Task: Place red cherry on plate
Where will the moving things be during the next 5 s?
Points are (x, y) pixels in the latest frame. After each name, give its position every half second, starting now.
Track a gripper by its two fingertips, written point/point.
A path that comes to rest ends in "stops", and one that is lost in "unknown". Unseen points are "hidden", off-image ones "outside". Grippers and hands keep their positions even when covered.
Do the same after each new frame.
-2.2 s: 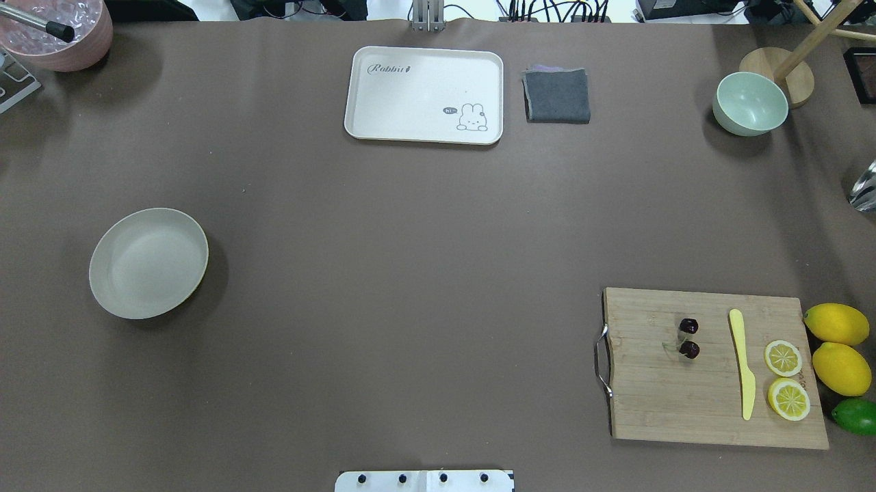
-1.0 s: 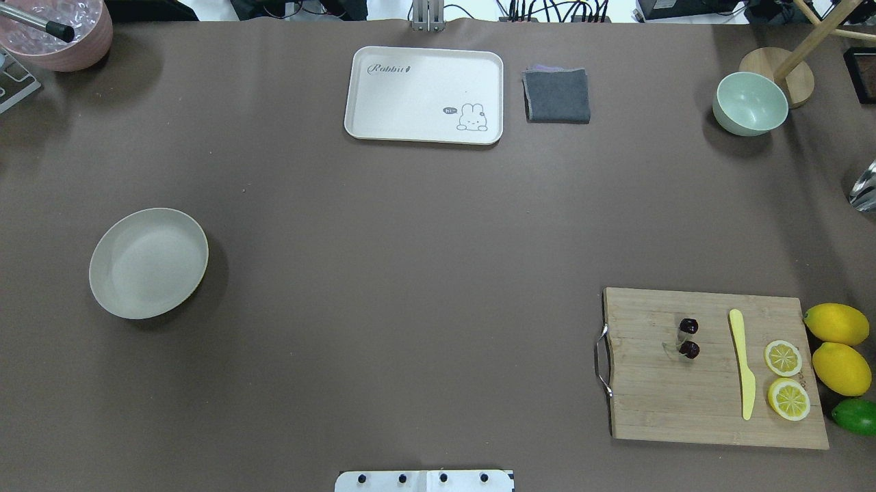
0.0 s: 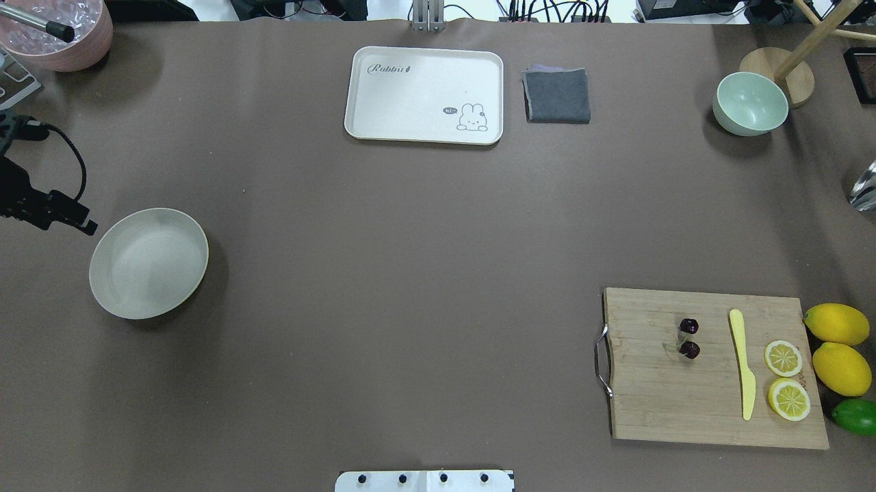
round cream plate: (148, 264) (149, 264) (155, 264) (178, 250) (225, 216) (274, 189) (345, 220) (416, 252) (433, 260) stops
robot's left gripper: (49, 225)/(92, 230) (78, 252)/(118, 254) (102, 259)/(113, 259) (110, 257)/(112, 257) (134, 191)/(137, 190) (226, 205)/(228, 204) (317, 251)/(320, 250) (366, 270)/(369, 269) (363, 279)/(387, 268) (266, 239)/(314, 223) (170, 211)/(219, 201)
robot's right gripper: outside outside outside outside outside outside outside outside outside outside (837, 183)/outside

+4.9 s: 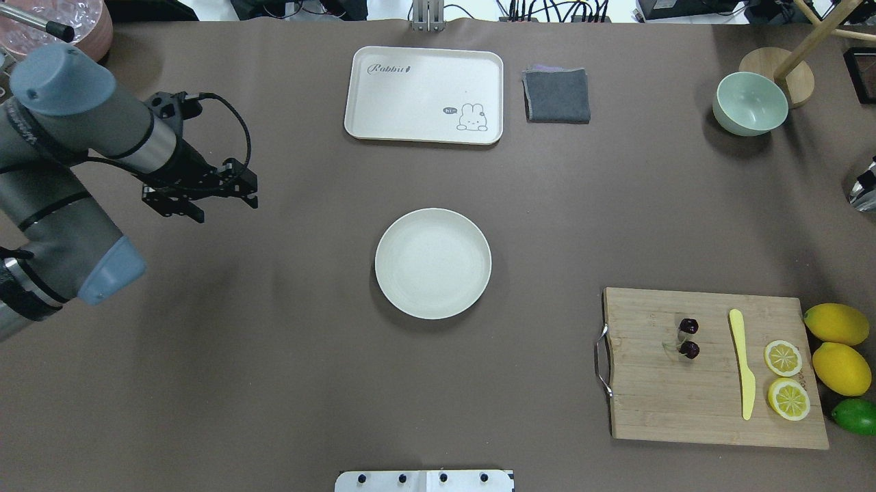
pair of dark red cherries: (688, 338) (688, 338) (688, 338) (688, 338) (688, 338) (688, 338) (688, 338) (688, 338) (688, 338) (687, 338) (649, 316)
robot's left gripper: (182, 212)/(231, 202) (156, 213)/(205, 204) stops
robot's right gripper: (851, 183)/outside (755, 216)/(798, 223) (655, 278)/(701, 286) (631, 305)/(680, 315) (639, 310)/(691, 318) (666, 313)/(718, 316) (670, 315)/(718, 317) (677, 319)/(707, 320) (678, 327)/(705, 328) (679, 329)/(692, 329) (641, 310)/(655, 310)

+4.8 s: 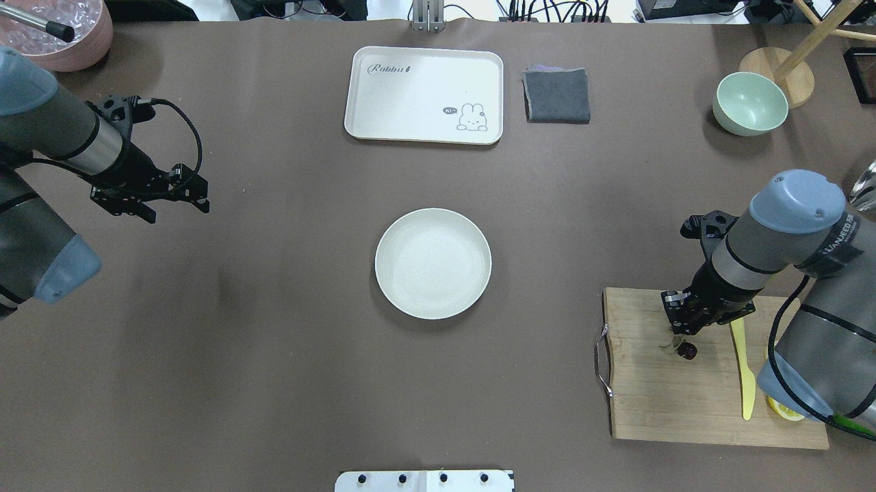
pair of dark red cherries: (686, 339) (610, 291) (535, 258) (477, 246) (453, 257) stops
robot's left gripper: (156, 217)/(205, 208) (155, 216)/(204, 208) (154, 216)/(203, 207) (154, 216)/(203, 207) (154, 216)/(203, 207) (154, 215)/(202, 206) (130, 201)/(180, 194) (11, 172)/(59, 175) outside outside outside
robot's right gripper: (670, 326)/(683, 327) (605, 284)/(619, 285) (525, 232)/(539, 233) (462, 236)/(475, 239) (448, 235)/(476, 244) (500, 204)/(552, 218) (631, 180)/(688, 181) (771, 179)/(828, 170) outside outside outside

